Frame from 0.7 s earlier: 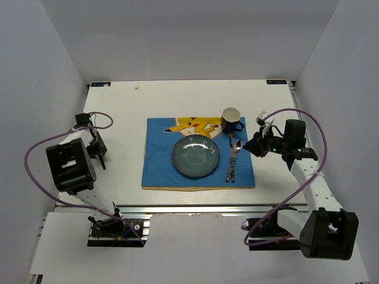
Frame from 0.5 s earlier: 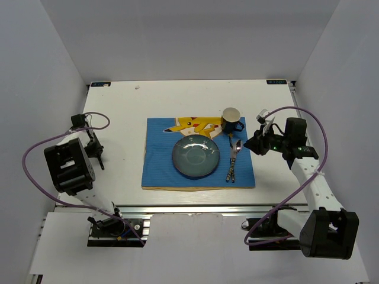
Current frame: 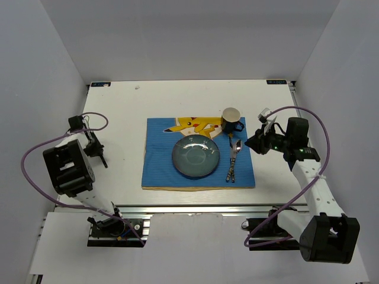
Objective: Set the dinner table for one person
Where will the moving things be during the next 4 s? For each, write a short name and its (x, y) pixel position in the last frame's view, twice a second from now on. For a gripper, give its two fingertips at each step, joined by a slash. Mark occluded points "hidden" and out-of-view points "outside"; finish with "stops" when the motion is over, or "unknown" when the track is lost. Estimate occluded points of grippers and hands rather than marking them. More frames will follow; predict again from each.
fork with dark patterned handle: (98, 148) (125, 144) (144, 150) (158, 160) (161, 163) stops
robot's left gripper: (100, 154)/(101, 153) (125, 147)/(127, 146) (154, 155)/(155, 154) (163, 164)/(165, 163) (158, 165)/(164, 164) (148, 149)/(166, 144) (146, 132)/(164, 128) stops
robot's right gripper: (245, 142)/(247, 140) (245, 141)/(248, 139) (246, 143)/(249, 141) (247, 147)/(250, 145) (247, 149)/(252, 145) (245, 150)/(259, 139) (254, 139)/(272, 136) (260, 138)/(279, 136) (261, 137)/(280, 136)

